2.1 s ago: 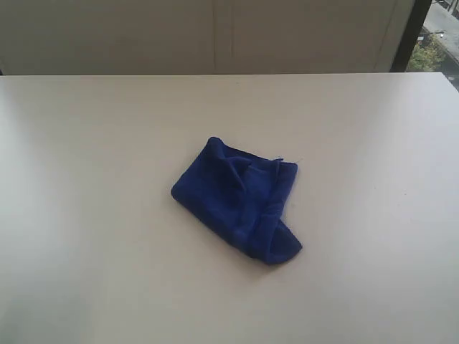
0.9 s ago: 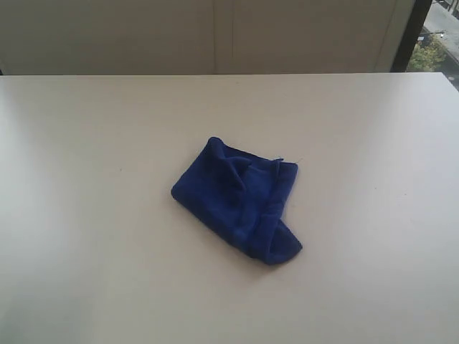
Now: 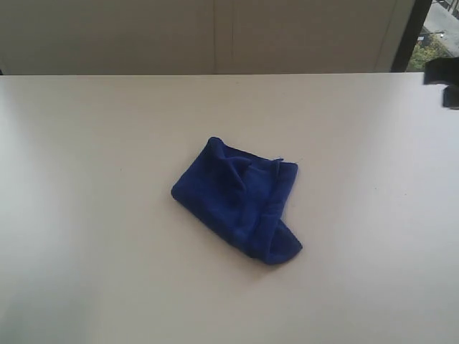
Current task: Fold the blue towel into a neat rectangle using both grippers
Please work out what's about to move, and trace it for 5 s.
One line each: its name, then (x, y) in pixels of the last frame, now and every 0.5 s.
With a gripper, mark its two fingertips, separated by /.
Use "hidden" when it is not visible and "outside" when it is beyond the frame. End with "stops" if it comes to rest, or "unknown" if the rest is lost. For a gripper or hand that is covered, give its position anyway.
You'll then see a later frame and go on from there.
robot's left gripper: outside outside outside outside outside outside outside outside outside outside (110, 173)/(112, 172)
robot's right gripper: (442, 102)/(442, 102) (288, 142)/(290, 142) (273, 161)/(283, 162) (277, 167)/(277, 167) (275, 138)/(276, 138) (250, 177)/(251, 177) (210, 176)/(210, 176) (266, 151)/(267, 151) (276, 153)/(277, 153) stops

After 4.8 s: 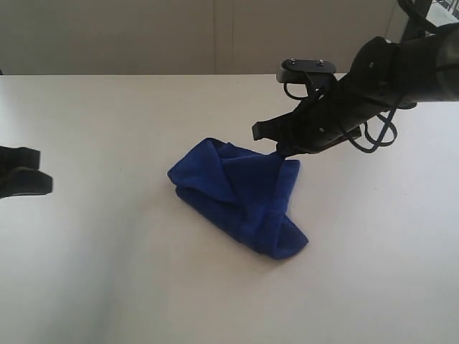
blue towel: (241, 196) (241, 196) (241, 196) (238, 193) (235, 217) (232, 248) (229, 279) (225, 256) (222, 233) (221, 213) (219, 196)
robot's left gripper: (45, 186)/(47, 185) (155, 159)/(168, 149) (171, 182)/(188, 170) (173, 165)/(175, 164) (46, 103)/(49, 103) outside outside (13, 161)/(17, 161) (35, 154)/(38, 153) (45, 145)/(48, 145) (57, 137)/(59, 137)
robot's right gripper: (279, 152)/(280, 152) (279, 155)/(280, 155) (279, 155)/(280, 155) (282, 151)/(283, 151) (393, 81)/(393, 81) outside outside (406, 127)/(407, 127) (389, 128)/(390, 128) (383, 130)/(383, 130) (394, 132)/(395, 132)

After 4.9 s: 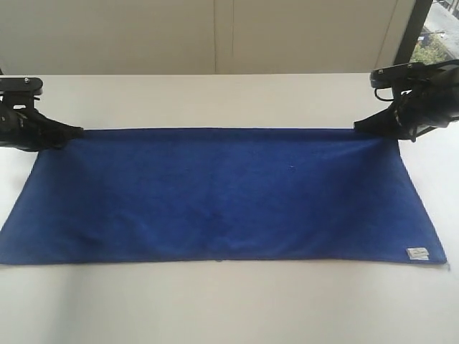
blue towel: (220, 196) (216, 195) (213, 194) (213, 194) (213, 194) (213, 194) (219, 194) (232, 194) (237, 194) stops
robot's left gripper: (55, 138)/(58, 138) (56, 137)/(61, 136) (32, 120)/(66, 112) (0, 144)/(3, 143) outside outside stops
robot's right gripper: (394, 132)/(394, 132) (391, 130)/(393, 130) (406, 108)/(436, 107) (424, 152)/(424, 152) (421, 169)/(421, 169) (387, 173)/(387, 173) (386, 180)/(386, 180) (418, 182)/(418, 182) (423, 148)/(424, 148) (413, 174)/(442, 174) (413, 183)/(431, 183)

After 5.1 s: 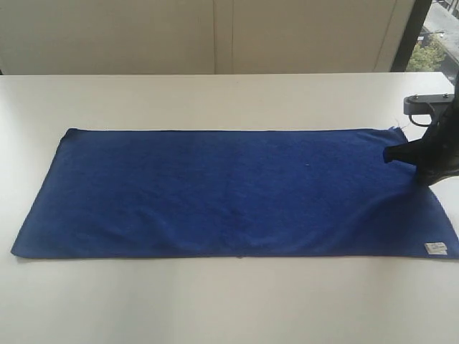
blue towel: (237, 194) (260, 193) (298, 193) (220, 189) (200, 193) (199, 193) (181, 193) stops
robot's right gripper: (418, 183)/(427, 183) (430, 178)/(431, 178) outside (239, 72)/(240, 71) (128, 185)/(129, 184) (118, 185)/(118, 185) (102, 174)/(103, 174) (93, 192)/(117, 177) (139, 136)/(160, 128) (241, 133)/(241, 133) (257, 141)/(257, 141)

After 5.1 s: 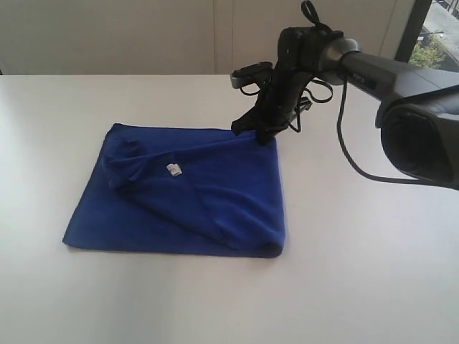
blue towel: (183, 192) (189, 196) (202, 211) (217, 221) (219, 223) (219, 223) (219, 223) (220, 222) (223, 215) (227, 210) (227, 214)
robot's left gripper: outside outside outside outside outside outside (100, 209)/(102, 209) (133, 200)/(136, 199) (142, 185)/(144, 185) (154, 164)/(156, 164) (154, 158)/(156, 158)
robot's right gripper: (262, 145)/(262, 145) (275, 156)/(275, 156) (305, 194)/(305, 194) (325, 211)/(325, 211) (325, 181)/(325, 181) (325, 182)/(325, 182) (326, 196)/(326, 196) (321, 209)/(321, 209) (323, 220)/(323, 220) (324, 236)/(324, 236) (321, 240)/(321, 240)

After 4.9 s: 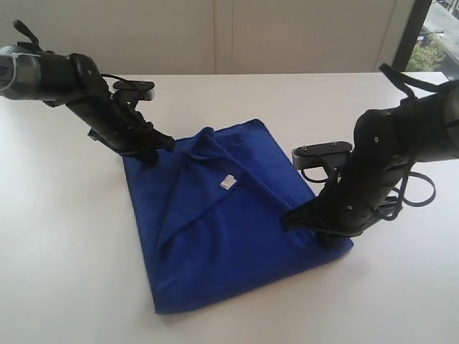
blue towel: (227, 214) (227, 214) (229, 213) (232, 206) (234, 193) (230, 190) stops
robot's left gripper: (156, 161)/(158, 161) (131, 137)/(134, 137) (144, 169)/(147, 169) (156, 161)/(158, 161) (169, 138)/(171, 138) (168, 117)/(170, 117) (118, 129)/(120, 129) (149, 211)/(152, 212) (150, 234)/(153, 235) (143, 235)/(146, 236) (142, 229)/(145, 230)
robot's right gripper: (322, 244)/(322, 244) (301, 176)/(301, 176) (273, 145)/(273, 145) (286, 151)/(286, 151) (298, 151)/(298, 151) (304, 119)/(304, 119) (330, 135)/(330, 135) (311, 211)/(311, 211) (310, 239)/(310, 239) (311, 242)/(311, 242) (309, 224)/(309, 224)

